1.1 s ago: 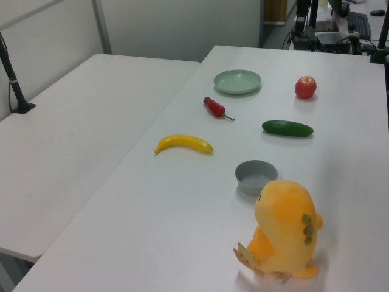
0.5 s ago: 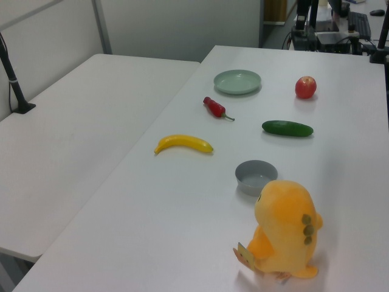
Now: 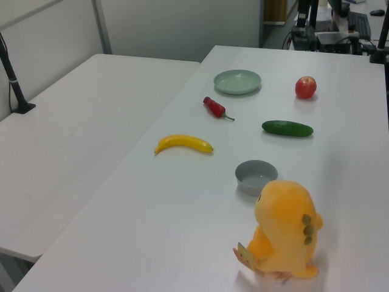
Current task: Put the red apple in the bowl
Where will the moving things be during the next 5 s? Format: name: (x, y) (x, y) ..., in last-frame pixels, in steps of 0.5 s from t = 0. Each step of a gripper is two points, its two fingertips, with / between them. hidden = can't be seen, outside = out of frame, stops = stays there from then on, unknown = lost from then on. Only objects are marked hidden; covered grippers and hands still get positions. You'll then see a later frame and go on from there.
red apple: (306, 88) (306, 88) (306, 88) (306, 88) (306, 88) (306, 88) (306, 88) (306, 88) (305, 87) (304, 84) (297, 66)
gripper: (305, 19)/(301, 28) (316, 10)/(309, 18) (329, 14)/(320, 22) (332, 24)/(326, 32) (318, 46)/(312, 56) (312, 62)/(307, 73) (310, 70)/(306, 81) (309, 75)/(305, 87) (308, 81)/(304, 93) (307, 79)/(304, 89) (300, 58)/(298, 67)

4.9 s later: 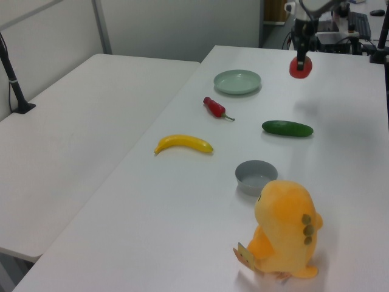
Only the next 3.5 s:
red apple: (301, 67) (285, 64) (272, 94) (260, 131) (254, 159) (257, 168) (261, 173) (256, 173)
gripper: (303, 62)/(301, 71) (287, 57)/(285, 65) (271, 86)/(271, 96) (260, 121)/(259, 132) (255, 155)/(253, 168) (258, 160)/(258, 174) (259, 155)/(257, 172) (281, 89)/(276, 104)

